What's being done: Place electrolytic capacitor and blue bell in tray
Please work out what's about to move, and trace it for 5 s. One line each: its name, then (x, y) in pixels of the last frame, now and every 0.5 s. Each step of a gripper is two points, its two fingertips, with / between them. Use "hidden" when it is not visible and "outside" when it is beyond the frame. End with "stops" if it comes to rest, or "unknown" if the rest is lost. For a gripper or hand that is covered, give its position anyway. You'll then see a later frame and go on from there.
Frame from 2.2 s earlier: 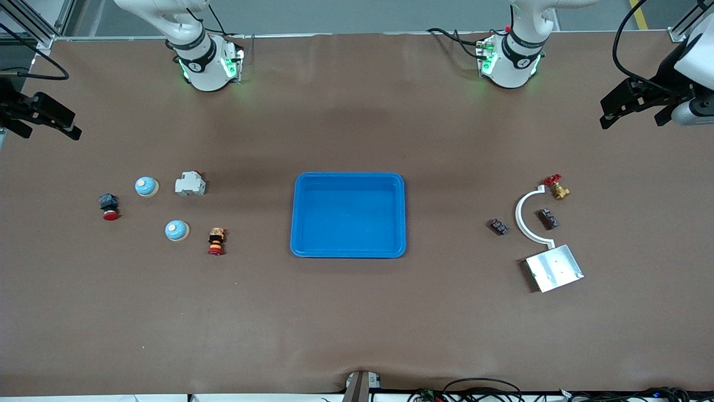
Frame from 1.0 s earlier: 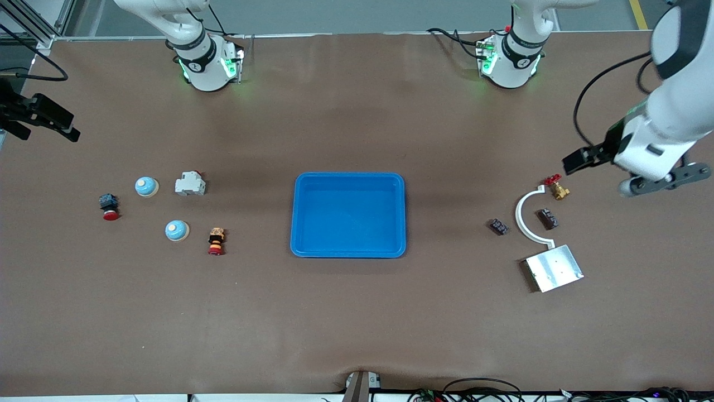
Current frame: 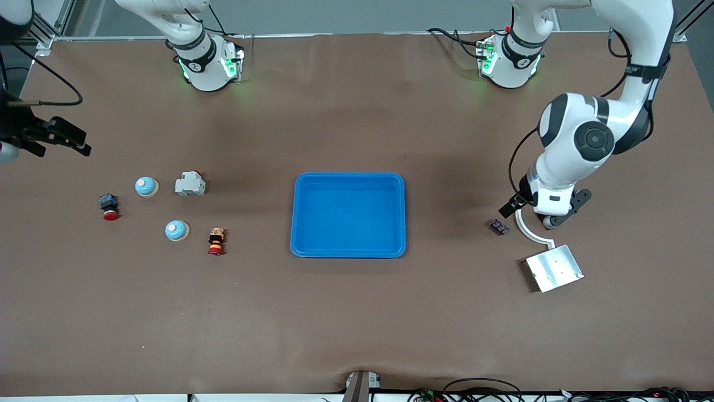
blue bell: (146, 186) (146, 186) (146, 186) (146, 186) (146, 186) (146, 186) (146, 186) (147, 181) (164, 160) (231, 159) (274, 167)
black electrolytic capacitor: (499, 227) (499, 227) (499, 227) (499, 227) (456, 221) (418, 211) (386, 196) stops
robot's left gripper: (504, 214)/(526, 195) (489, 227)/(506, 207) (487, 231)/(500, 214) (492, 231)/(498, 223) (460, 229)/(465, 221) (402, 213)/(407, 205) (381, 197)/(386, 189) (380, 203)/(388, 188) (408, 221)/(419, 195) (474, 231)/(490, 204) (522, 233)/(542, 210)
robot's right gripper: (46, 154)/(88, 153) (75, 171)/(109, 171) (101, 183)/(131, 184) (122, 193)/(150, 194) (127, 191)/(154, 191) (130, 188)/(156, 189) (134, 189)/(154, 189) (134, 184)/(152, 184) (149, 160)/(169, 164) (222, 156)/(240, 164) (265, 161)/(281, 172)

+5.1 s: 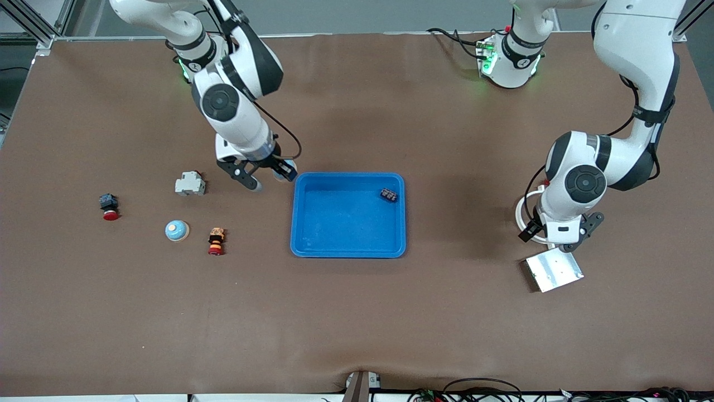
blue bell: (286, 170) (310, 186) (322, 196) stops
black electrolytic capacitor: hidden hidden (547, 219) (547, 219) (539, 219) (508, 217) (468, 218) (424, 221) (380, 224) stops
robot's left gripper: (526, 234)/(547, 213) (534, 230)/(556, 211) (541, 224)/(560, 208) (541, 220)/(551, 213) (541, 224)/(549, 218) (516, 221)/(524, 215) (452, 219)/(459, 212) (386, 220)/(392, 212) (373, 227)/(378, 219) (369, 240)/(383, 221) (407, 256)/(431, 232)
robot's right gripper: (274, 166)/(290, 177) (299, 183)/(314, 195) (313, 190)/(326, 202) (319, 193)/(332, 206) (314, 192)/(333, 210) (279, 202)/(303, 219) (195, 222)/(225, 233) (143, 236)/(174, 242) (153, 232)/(182, 237) (157, 227)/(184, 232) (163, 228)/(189, 233)

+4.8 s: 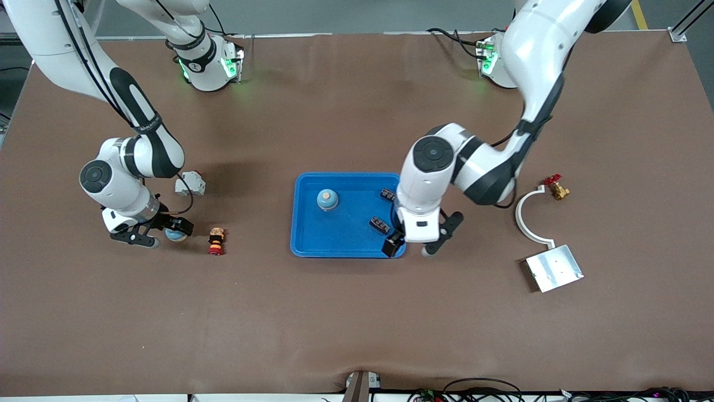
blue bell: (176, 230) (176, 230) (183, 226) (191, 223) (223, 215) (277, 203) (304, 219) (317, 225) (322, 228) stops
robot's left gripper: (391, 253)/(412, 230) (462, 258)/(490, 236) (543, 248)/(580, 231) (565, 227)/(607, 213) (592, 193)/(637, 182) (612, 145)/(660, 136) (625, 141)/(673, 132) (627, 139)/(675, 131) (627, 140)/(676, 132) stops
robot's right gripper: (162, 228)/(188, 233) (164, 229)/(190, 233) (167, 230)/(188, 234) (172, 228)/(190, 231) (214, 207)/(232, 215) (269, 197)/(286, 209) (297, 213)/(311, 225) (309, 219)/(323, 232) (316, 220)/(329, 234) (317, 222)/(331, 235) (316, 225)/(331, 241)

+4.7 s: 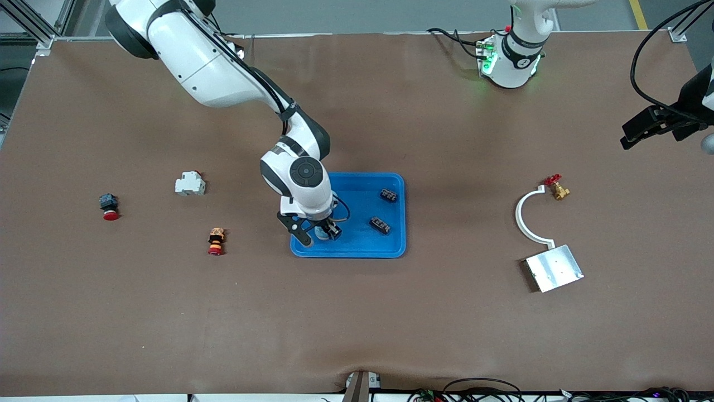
robot's left gripper: (625, 146)/(673, 138) (627, 145)/(675, 137) (628, 145)/(676, 136) (626, 141)/(674, 133) (628, 140)/(676, 132) (628, 140)/(676, 132) (629, 140)/(677, 132) (630, 140)/(678, 131) (625, 140)/(674, 132) (613, 138)/(662, 131) (617, 138)/(666, 131)
robot's right gripper: (318, 223)/(331, 236) (312, 225)/(331, 245) (304, 224)/(326, 242) (225, 231)/(256, 243) (148, 228)/(185, 234) (70, 221)/(111, 221) (38, 189)/(82, 188) (26, 137)/(72, 139) (37, 121)/(81, 121) (31, 113)/(75, 114) (29, 113)/(74, 114)

